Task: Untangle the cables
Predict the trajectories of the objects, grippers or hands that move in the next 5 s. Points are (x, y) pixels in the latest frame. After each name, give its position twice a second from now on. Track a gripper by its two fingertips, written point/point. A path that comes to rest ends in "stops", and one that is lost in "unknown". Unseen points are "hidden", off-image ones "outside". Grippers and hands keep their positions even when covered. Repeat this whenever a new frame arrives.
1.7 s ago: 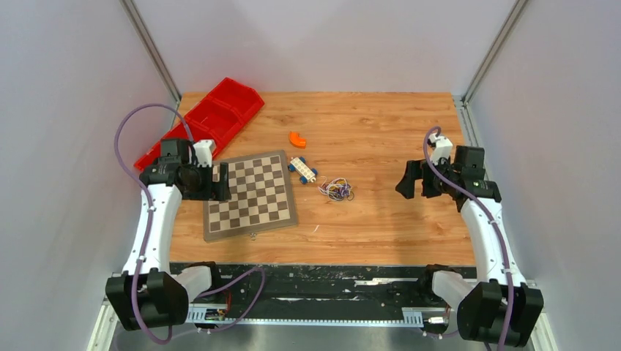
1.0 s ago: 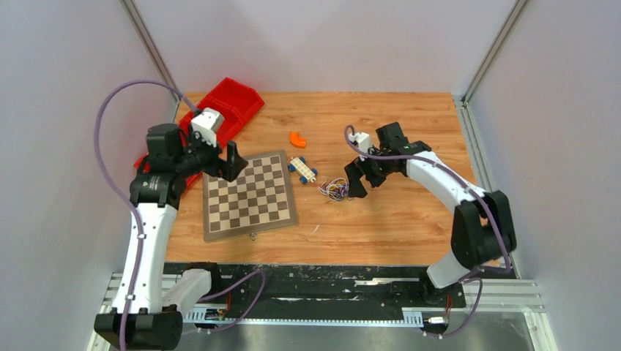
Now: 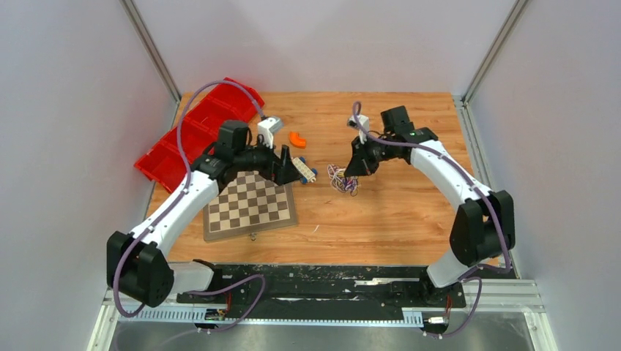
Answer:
tangled cable bundle: (343, 180) (346, 178) (345, 178) (341, 179) (338, 179) (338, 175) (337, 172) (324, 174) (326, 171) (349, 171) (381, 169)
white cable: (342, 179) (345, 176) (344, 175) (340, 177) (337, 176) (338, 172) (344, 169) (357, 172) (351, 172) (323, 167) (312, 162)
red cable: (343, 180) (346, 178) (345, 177) (341, 179) (338, 178) (337, 174) (335, 170) (322, 171) (324, 166) (347, 166) (379, 163)
yellow cable: (343, 179) (346, 177) (344, 176) (338, 178) (336, 177) (338, 174) (336, 172) (324, 172) (326, 169) (348, 168) (378, 165)
yellow cable: (343, 179) (346, 177) (344, 176) (338, 178) (336, 177) (338, 174) (336, 172) (324, 172) (326, 169) (341, 167) (355, 162)
dark purple cable: (344, 181) (346, 179) (346, 179) (342, 181) (339, 181) (339, 178) (339, 175) (327, 179) (327, 179) (348, 180) (372, 178)
robot's left gripper: (287, 167)/(303, 176) (336, 176)/(341, 180) (319, 173)/(319, 173) (332, 174)/(332, 174) (319, 177)/(327, 181) (321, 176)/(330, 177) (323, 178)/(323, 178) (315, 177)/(315, 177) (309, 173)/(309, 173) (330, 175)/(330, 175) (321, 172)/(321, 172)
robot's right gripper: (344, 175)/(344, 175) (343, 172)/(343, 172) (393, 156)/(394, 156) (348, 176)/(357, 167) (345, 173)/(345, 173) (343, 169)/(343, 169) (368, 160)/(369, 160) (384, 171)/(385, 171) (395, 176)/(410, 168) (343, 176)/(352, 164) (366, 166)/(366, 165)

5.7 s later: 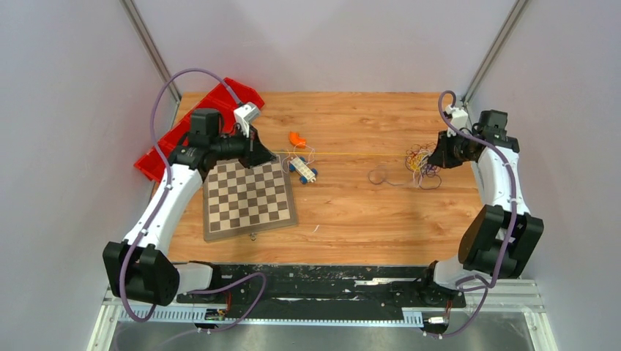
tangled cable bundle: (423, 167) (426, 172) (396, 173) (357, 176) (351, 180) (368, 178) (399, 179) (424, 183) (423, 184) (403, 173) (368, 176)
red cable: (421, 160) (427, 163) (395, 161) (355, 164) (349, 169) (340, 162) (307, 141) (250, 98) (240, 98) (255, 127) (260, 136)
yellow cable: (417, 161) (419, 164) (388, 166) (349, 173) (344, 178) (356, 173) (385, 172) (412, 178) (413, 178) (393, 171) (356, 174)
yellow cable: (374, 155) (399, 168) (376, 175) (346, 179) (342, 182) (348, 180) (364, 174) (393, 179) (395, 184) (379, 182) (352, 181)
dark purple cable: (405, 175) (416, 181) (386, 185) (349, 191) (346, 194) (352, 183) (366, 166) (395, 173) (399, 182) (386, 183) (349, 194)
robot's left gripper: (274, 157)/(274, 157) (235, 114)/(235, 114) (288, 138)/(298, 156) (337, 161)/(340, 173) (339, 167)/(342, 174) (339, 165)/(339, 165) (290, 131)/(290, 131) (237, 88)/(237, 88) (230, 86)/(230, 86) (244, 113)/(258, 114) (310, 146)/(315, 163)
robot's right gripper: (430, 161)/(431, 161) (444, 169)/(446, 168) (403, 155)/(404, 155) (355, 171)/(356, 170) (354, 173)/(355, 172) (361, 173)/(361, 172) (410, 169)/(411, 169) (427, 177)/(428, 176) (428, 178)/(428, 178) (411, 165)/(412, 165) (366, 168)/(367, 167)

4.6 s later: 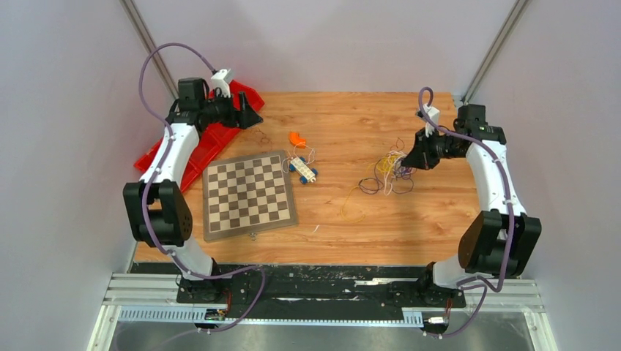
tangled cable bundle: (397, 170) (358, 178) (347, 182) (352, 170) (403, 167) (423, 170) (432, 175) (411, 162) (387, 160) (376, 161) (376, 161)
yellow cable: (386, 169) (347, 176) (341, 176) (325, 164) (286, 151) (253, 131) (223, 110) (223, 106) (268, 143) (311, 174) (318, 177)
yellow cable: (374, 181) (345, 180) (339, 181) (326, 169) (293, 158) (266, 137) (242, 114) (235, 110) (272, 147) (314, 179) (316, 186)
dark purple cable: (381, 182) (340, 197) (337, 197) (315, 190) (280, 174) (263, 158) (253, 142) (249, 139) (267, 170) (322, 199) (314, 196)
robot's left gripper: (248, 117)/(264, 120) (324, 156)/(327, 174) (338, 175)/(338, 175) (318, 161)/(318, 161) (273, 146)/(273, 146) (240, 130)/(240, 130) (195, 83)/(195, 83) (195, 71)/(195, 71) (253, 130)/(253, 130) (307, 162)/(307, 162) (317, 162)/(317, 162)
robot's right gripper: (402, 163)/(402, 163) (360, 171)/(360, 170) (353, 177)/(354, 174) (372, 168)/(372, 167) (432, 159)/(433, 159) (448, 165)/(449, 165) (449, 167)/(450, 167) (430, 162)/(431, 162) (398, 153)/(415, 145) (343, 169)/(348, 154) (322, 168)/(322, 166)

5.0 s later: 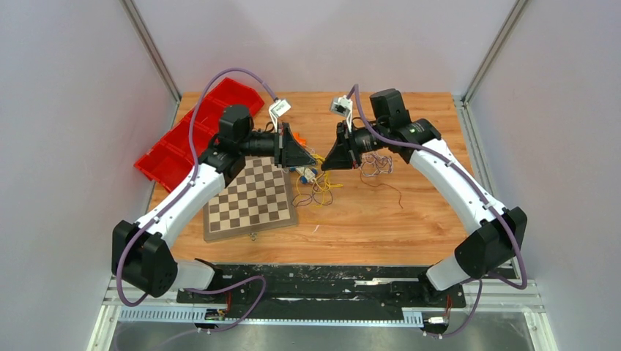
red cable: (258, 136) (258, 136) (258, 136) (258, 136) hidden (258, 136) (258, 136) (258, 136) (257, 141) (255, 114) (243, 76)
yellow cable: (318, 177) (328, 171) (331, 171) (317, 197) (314, 204) (309, 211) stops
yellow cable: (316, 186) (330, 178) (333, 178) (325, 200) (323, 204) (318, 209) stops
dark purple cable: (312, 196) (330, 195) (330, 195) (326, 202) (322, 204) stops
robot's left gripper: (317, 162)/(317, 162) (310, 166)/(311, 168) (310, 172)/(315, 182) (294, 185)/(294, 185) (293, 195)/(293, 195) (262, 140)/(279, 153) (245, 136)/(263, 141) (249, 128)/(268, 131) (255, 142)/(258, 142) (249, 107)/(249, 107) (228, 70)/(228, 70)
robot's right gripper: (322, 167)/(322, 166) (330, 165)/(330, 164) (333, 163)/(333, 163) (371, 138)/(372, 138) (377, 151)/(384, 146) (353, 171)/(364, 161) (349, 176)/(361, 167) stops

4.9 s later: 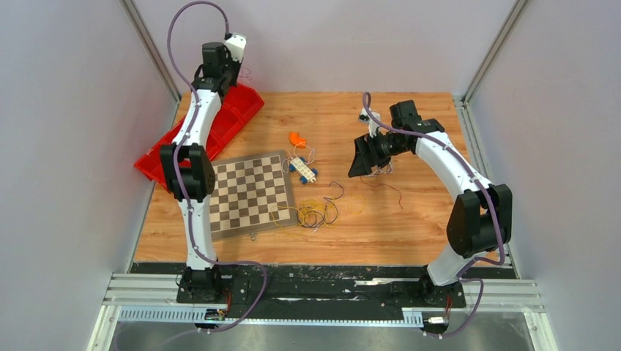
yellow cable: (307, 213) (307, 213) (307, 213) (307, 213) (307, 213) (307, 213) (307, 213) (305, 197) (286, 148) (227, 94) (217, 102)
yellow cable: (316, 211) (316, 211) (316, 211) (316, 211) (316, 211) (316, 211) (316, 211) (321, 204) (328, 180) (328, 196) (328, 197)
dark purple cable: (321, 208) (321, 208) (321, 208) (321, 208) (321, 208) (321, 208) (321, 208) (320, 205) (349, 195) (334, 207) (340, 206)
robot's left gripper: (230, 73)/(230, 73) (222, 77)/(225, 79) (216, 78)/(238, 90) (256, 151)/(271, 162) (279, 201)/(283, 218) (269, 209)/(281, 216) (279, 217)/(286, 217) (280, 191)/(280, 191) (252, 121)/(252, 121) (199, 55)/(199, 55) (201, 70)/(201, 70)
robot's right gripper: (349, 175)/(361, 167) (348, 177)/(360, 171) (344, 180)/(356, 174) (326, 204)/(337, 195) (330, 206)/(340, 199) (329, 201)/(338, 193) (322, 206)/(328, 203) (333, 205)/(337, 201) (347, 197)/(353, 192) (363, 192)/(370, 187) (354, 199)/(370, 187)

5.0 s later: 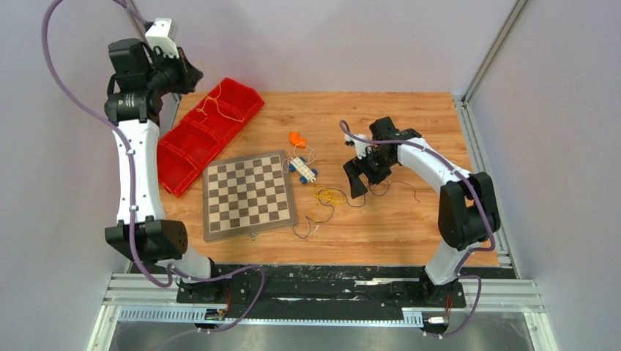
yellow cable: (216, 103) (214, 111) (213, 115) stops
yellow cable: (328, 197) (328, 197) (328, 197) (328, 197) (328, 196) (330, 194) (316, 171) (316, 176) (325, 157) (321, 153) (306, 155)
dark purple cable: (341, 206) (341, 206) (341, 206) (341, 206) (341, 206) (341, 206) (342, 196) (341, 199) (339, 203) (337, 201) (337, 194)
robot's left gripper: (200, 73)/(200, 73) (196, 86)/(196, 86) (202, 107)/(203, 107) (190, 87)/(212, 93) (271, 181)/(282, 186) (272, 175)/(283, 182) (288, 165)/(296, 187) (310, 167)/(314, 180) (296, 189)/(296, 189) (295, 171)/(295, 171) (299, 145)/(299, 145)
robot's right gripper: (353, 197)/(369, 185) (350, 192)/(366, 181) (348, 191)/(364, 182) (344, 192)/(359, 183) (330, 204)/(341, 196) (334, 196)/(335, 195) (321, 165)/(321, 165) (315, 169)/(315, 169) (361, 119)/(361, 118) (357, 132)/(360, 128) (315, 178)/(322, 162)

